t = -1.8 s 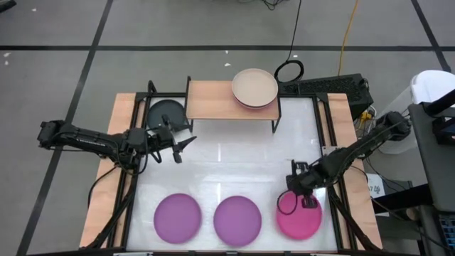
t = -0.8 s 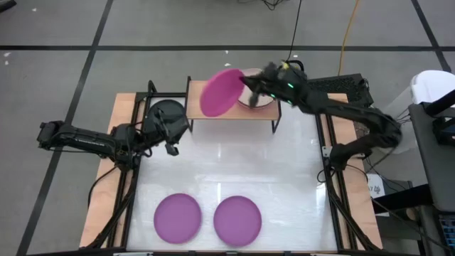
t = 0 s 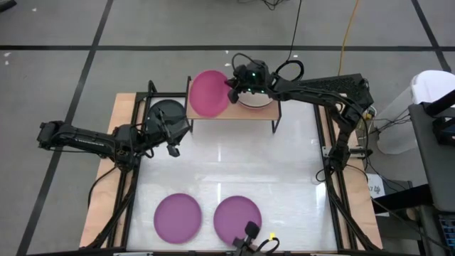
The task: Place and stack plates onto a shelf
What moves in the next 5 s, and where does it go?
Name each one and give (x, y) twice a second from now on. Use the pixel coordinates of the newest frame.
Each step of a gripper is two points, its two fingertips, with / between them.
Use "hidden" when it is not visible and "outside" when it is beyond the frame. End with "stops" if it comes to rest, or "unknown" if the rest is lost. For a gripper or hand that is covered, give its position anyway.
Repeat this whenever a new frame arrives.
pink plate: (210, 93) (210, 97) (210, 101) stops
dark gray plate: (166, 117) (166, 117) (166, 117) (166, 117) (166, 117) (166, 117) (166, 116) (164, 115) (158, 105) (178, 94) (209, 88)
robot's left gripper: (187, 116)/(191, 127) (188, 117)/(192, 127) (190, 120)/(194, 130) (182, 121)/(188, 128) (174, 128)/(181, 134) (169, 127)/(175, 133) (168, 128)/(174, 134) (173, 130)/(173, 131) (170, 121)/(170, 121) (178, 96)/(178, 96) (208, 111)/(208, 111)
robot's right gripper: (225, 83)/(226, 82) (226, 82)/(229, 79) (228, 88)/(229, 84) (256, 138)/(255, 133) (261, 152)/(261, 147) (261, 156)/(260, 144) stops

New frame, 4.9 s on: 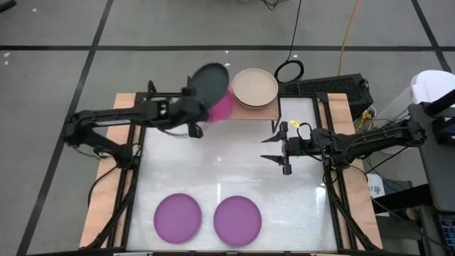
dark gray plate: (208, 85) (214, 101) stops
purple plate: (237, 221) (237, 221) (237, 221) (237, 221) (237, 221) (237, 221) (237, 221) (237, 221) (248, 222) (240, 195) (229, 119)
robot's left gripper: (206, 107)/(206, 107) (208, 115)/(208, 117) (206, 110)/(205, 118) (205, 110)/(208, 121) (202, 123)/(206, 134) (203, 125)/(206, 136) (203, 126)/(206, 136) (203, 127)/(206, 137) (203, 127)/(206, 138) (199, 125)/(202, 136) (194, 124)/(197, 136)
robot's right gripper: (261, 155)/(260, 143) (261, 156)/(260, 143) (261, 156)/(260, 143) (261, 158)/(260, 146) (258, 168)/(256, 156) (251, 194)/(247, 184) (243, 201)/(241, 191) (244, 204)/(242, 194) (245, 202)/(245, 197) (240, 179)/(240, 179) (243, 95)/(243, 95)

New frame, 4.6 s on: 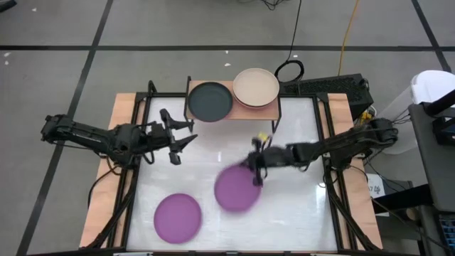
purple plate: (237, 188) (227, 102) (209, 97) (210, 97) (210, 101) stops
robot's left gripper: (195, 123)/(198, 135) (194, 124)/(197, 135) (194, 124)/(197, 136) (194, 124)/(197, 136) (195, 126)/(198, 138) (207, 136)/(209, 147) (212, 156)/(212, 166) (202, 171)/(201, 180) (193, 176)/(192, 185) (189, 189)/(186, 197) (187, 192)/(185, 199)
robot's right gripper: (237, 165)/(237, 165) (242, 84)/(242, 84) (221, 78)/(221, 78) (223, 77)/(224, 75) (221, 89)/(223, 82) (241, 130)/(241, 123) (257, 147)/(257, 139) (257, 153)/(256, 145) stops

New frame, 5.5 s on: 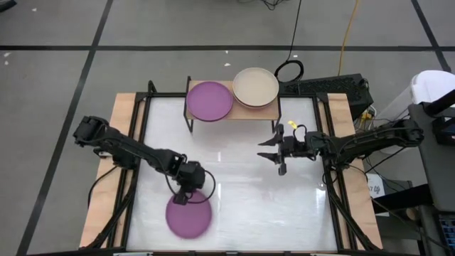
purple plate: (188, 213) (208, 168) (214, 117) (213, 92) (211, 97) stops
robot's left gripper: (195, 191)/(195, 192) (209, 145)/(209, 145) (202, 77)/(202, 77) (198, 78)/(198, 78) (195, 79)/(198, 82) (195, 75)/(198, 79) (188, 82)/(190, 88) (175, 113)/(175, 119) (172, 124)/(172, 130) (176, 131)/(177, 137) (178, 132)/(178, 138)
robot's right gripper: (257, 153)/(257, 145) (257, 152)/(257, 145) (257, 152)/(257, 145) (257, 152)/(257, 145) (257, 152)/(257, 145) (257, 153)/(257, 146) (279, 148)/(278, 141) (286, 148)/(286, 140) (290, 147)/(290, 140) (288, 147)/(289, 140) (284, 151)/(285, 144)

